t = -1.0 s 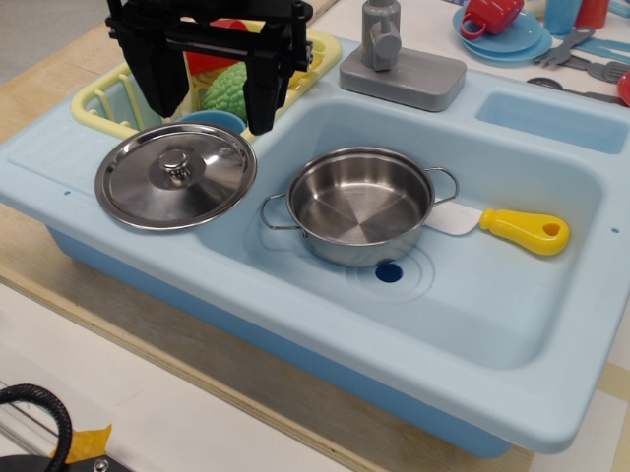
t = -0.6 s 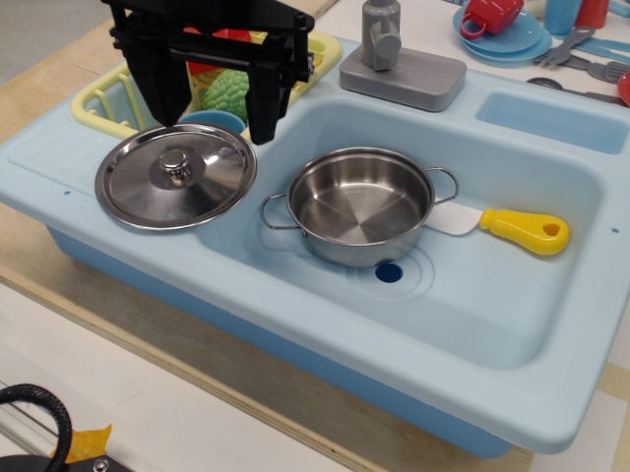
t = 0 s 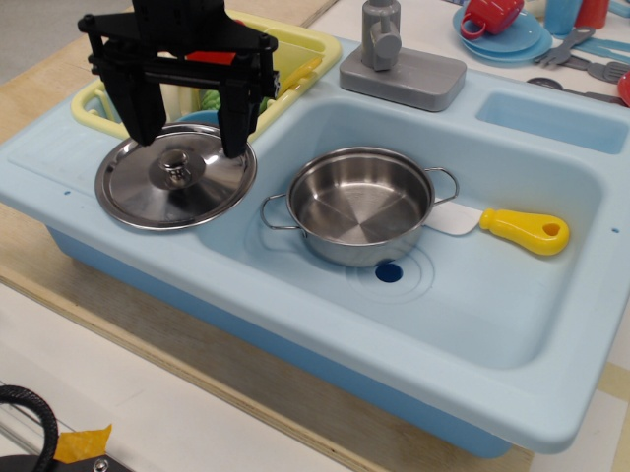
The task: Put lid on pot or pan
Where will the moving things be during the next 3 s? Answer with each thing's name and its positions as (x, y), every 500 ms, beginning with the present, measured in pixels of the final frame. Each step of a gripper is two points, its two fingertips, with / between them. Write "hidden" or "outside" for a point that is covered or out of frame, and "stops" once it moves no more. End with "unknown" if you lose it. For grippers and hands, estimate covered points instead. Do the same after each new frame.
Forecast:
round steel lid: (176, 176) (176, 176) (176, 176) (176, 177) (205, 168) (283, 165) (350, 175)
black robot gripper: (146, 144)/(234, 156) (135, 161)/(218, 171) (128, 177)/(204, 187) (159, 186)/(186, 187) (189, 178)/(217, 178) (266, 175)/(293, 175) (333, 186)/(359, 187)

